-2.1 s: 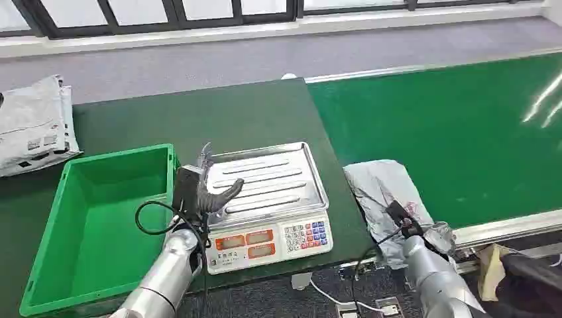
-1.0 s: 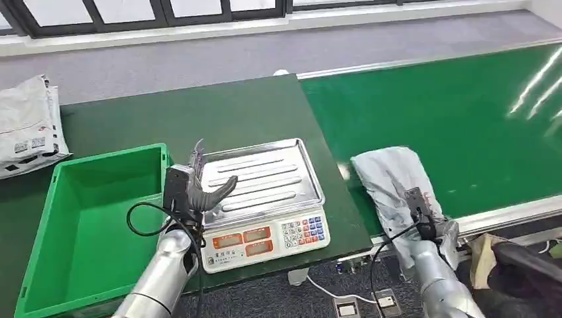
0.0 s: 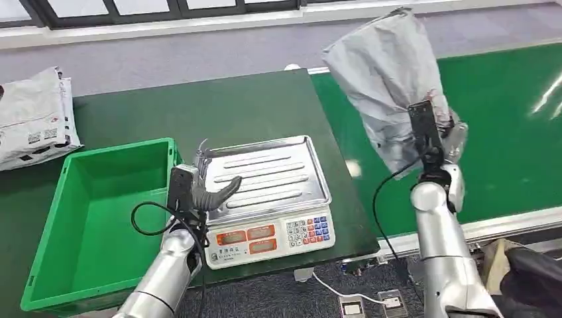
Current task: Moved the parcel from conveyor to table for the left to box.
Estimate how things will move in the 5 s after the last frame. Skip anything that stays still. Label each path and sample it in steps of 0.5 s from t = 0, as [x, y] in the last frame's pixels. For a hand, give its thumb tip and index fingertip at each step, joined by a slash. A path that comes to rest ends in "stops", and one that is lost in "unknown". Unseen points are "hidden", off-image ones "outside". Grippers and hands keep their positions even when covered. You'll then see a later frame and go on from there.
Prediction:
grey plastic parcel with red print: [393, 88] [323, 112] [267, 134] [262, 143] [257, 152] [253, 160] [254, 160] [254, 161] [248, 153] [230, 131] [206, 100]
left robot hand: [240, 178]/[207, 140] [235, 176]/[201, 139] [228, 174]/[192, 139] [216, 170]/[175, 139] [203, 165]/[158, 139] [200, 160]/[153, 134] [235, 161]/[203, 119] [262, 177]/[257, 146] [269, 170]/[275, 161] [257, 131]/[259, 119] [244, 91]/[246, 78]
right robot hand: [428, 118]/[450, 110] [361, 130]/[382, 122] [306, 140]/[326, 131] [300, 140]/[323, 124] [294, 139]/[320, 117] [298, 134]/[328, 109] [332, 125]/[362, 111] [333, 131]/[358, 118] [321, 126]/[344, 109] [318, 119]/[344, 102] [319, 113]/[348, 99]

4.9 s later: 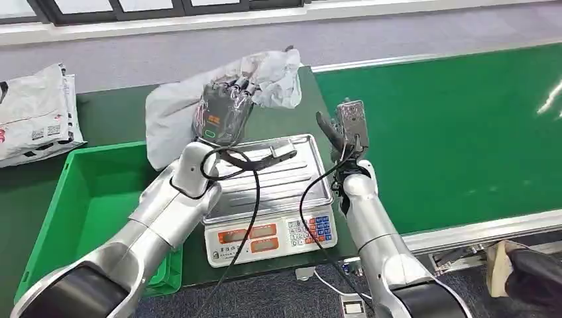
grey plastic parcel with red print: [215, 104] [169, 101] [134, 157] [125, 163] [130, 167] [139, 171] stops
grey plastic parcel with red print: hidden hidden [534, 168] [528, 169] [522, 169] [517, 170] [511, 171] [505, 173] [499, 174] [492, 175] [486, 176]
left robot hand: [255, 97]/[257, 85] [205, 85]/[205, 66] [172, 129]/[167, 112] [163, 135]/[156, 118] [169, 140]/[147, 116] [179, 146]/[139, 112] [182, 132]/[133, 88] [210, 139]/[189, 106] [235, 153]/[209, 119] [237, 162]/[204, 126] [234, 163]/[197, 128]
right robot hand: [318, 112]/[347, 98] [324, 116]/[352, 104] [327, 124]/[353, 110] [344, 119]/[368, 105] [349, 134]/[373, 121] [351, 153]/[375, 143] [349, 154]/[371, 145] [321, 125]/[345, 112] [309, 114]/[335, 99] [315, 126]/[354, 110] [314, 143]/[349, 122]

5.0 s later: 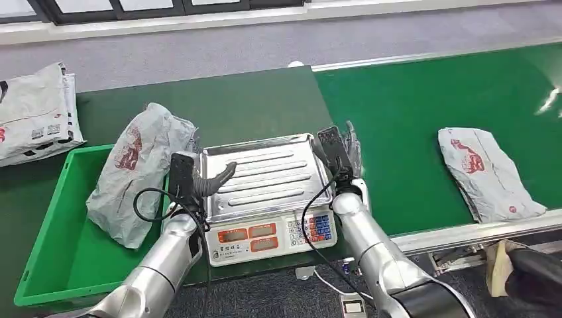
grey plastic parcel with red print: [486, 176] [479, 177] [473, 177] [466, 178] [459, 180] [452, 180] [445, 181] [436, 182] [426, 181] [419, 137] [407, 67]
grey plastic parcel with red print: hidden hidden hidden [561, 121] [559, 125] [557, 128] [555, 131] [554, 135] [553, 140] [551, 146] [549, 152]
left robot hand: [234, 163]/[197, 128] [234, 164]/[198, 129] [234, 164]/[196, 130] [234, 164]/[195, 131] [231, 164]/[193, 132] [225, 164]/[188, 133] [220, 164]/[184, 134] [218, 164]/[181, 134] [217, 164]/[182, 134] [214, 166]/[178, 134] [208, 162]/[169, 129]
right robot hand: [314, 143]/[349, 122] [328, 145]/[366, 118] [372, 156]/[420, 136] [417, 168]/[474, 155] [421, 189]/[476, 179] [423, 197]/[473, 186] [423, 204]/[466, 193] [421, 204]/[458, 197] [418, 200]/[447, 201] [412, 161]/[440, 157] [409, 112]/[438, 104]

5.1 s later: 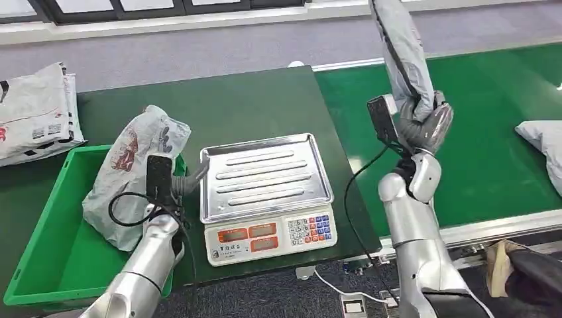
grey plastic parcel with red print: [405, 53] [306, 102] [237, 156] [235, 160] [241, 163] [242, 164] [243, 163] [239, 158] [233, 145] [231, 144] [224, 137]
grey plastic parcel with red print: [549, 154] [546, 159] [544, 163] [541, 167] [537, 170] [534, 171] [530, 172] [523, 174] [519, 173] [514, 174] [508, 174]
steel weighing scale tray: [265, 178] [265, 178] [265, 178] [265, 178] [265, 178] [265, 178] [265, 178] [266, 177] [263, 154] [263, 160] [263, 164]
left robot hand: [207, 161]/[167, 128] [203, 158]/[162, 124] [199, 158]/[157, 124] [198, 156]/[155, 123] [198, 155]/[154, 120] [243, 177]/[230, 148] [280, 196]/[290, 173] [281, 202]/[289, 189] [270, 170]/[278, 153] [269, 159]/[277, 142] [260, 143]/[266, 125]
right robot hand: [409, 103]/[438, 93] [325, 137]/[344, 124] [273, 180]/[283, 163] [279, 180]/[269, 159] [297, 166]/[321, 119] [325, 141]/[349, 111] [345, 121]/[371, 106] [334, 127]/[363, 111] [334, 133]/[359, 118] [336, 134]/[362, 119] [337, 135]/[364, 120]

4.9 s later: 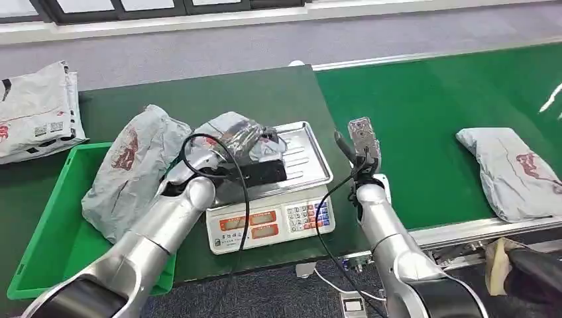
grey plastic parcel with red print: [132, 173] [121, 168] [118, 167] [116, 167] [116, 167] [118, 168] [118, 170] [119, 170] stops
grey plastic parcel with red print: [230, 144] [198, 108] [135, 78] [96, 107] [90, 154] [117, 199] [114, 188] [109, 180] [121, 181] [125, 183] [123, 185]
grey plastic parcel with red print: [509, 174] [504, 175] [498, 176] [491, 177] [486, 178] [479, 178] [470, 179] [465, 181] [459, 182] [454, 183] [447, 184]
left robot hand: [269, 151]/[276, 134] [226, 109]/[229, 89] [168, 78]/[153, 57] [132, 108]/[109, 88] [121, 146]/[100, 133] [167, 207]/[169, 189] [163, 181]/[146, 151] [127, 137]/[62, 105] [93, 131]/[75, 98] [116, 129]/[129, 96] [227, 142]/[203, 109]
right robot hand: [337, 134]/[364, 119] [338, 137]/[365, 123] [347, 143]/[371, 131] [357, 151]/[381, 141] [366, 159]/[390, 151] [369, 162]/[393, 155] [370, 161]/[393, 152] [372, 159]/[397, 153] [373, 158]/[398, 151] [377, 152]/[405, 141] [400, 163]/[444, 146]

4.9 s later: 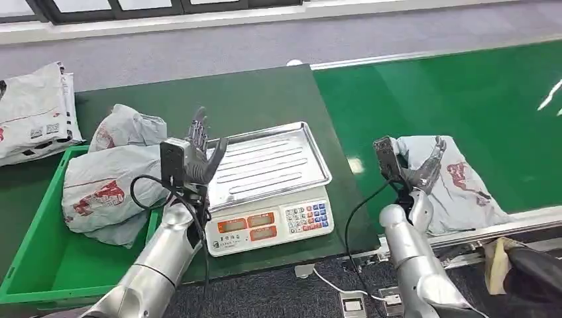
grey plastic parcel with red print: [449, 184] [442, 184] [433, 186] [426, 171] [430, 102] [426, 66] [342, 91] [275, 127] [252, 141] [233, 149] [230, 154]
left robot hand: [224, 140]/[203, 108] [238, 153]/[203, 114] [232, 160]/[196, 121] [220, 162]/[183, 125] [211, 162]/[170, 128] [207, 160]/[164, 126] [210, 156]/[167, 119] [212, 153]/[169, 115] [212, 151]/[170, 115] stops
right robot hand: [398, 158]/[439, 137] [409, 182]/[463, 181] [421, 201]/[466, 202] [420, 185]/[450, 186] [426, 125]/[457, 122] [422, 96]/[453, 88] [352, 120]/[374, 102] [292, 155]/[303, 131] [268, 171]/[276, 146] [253, 178]/[259, 141] [271, 178]/[291, 119]

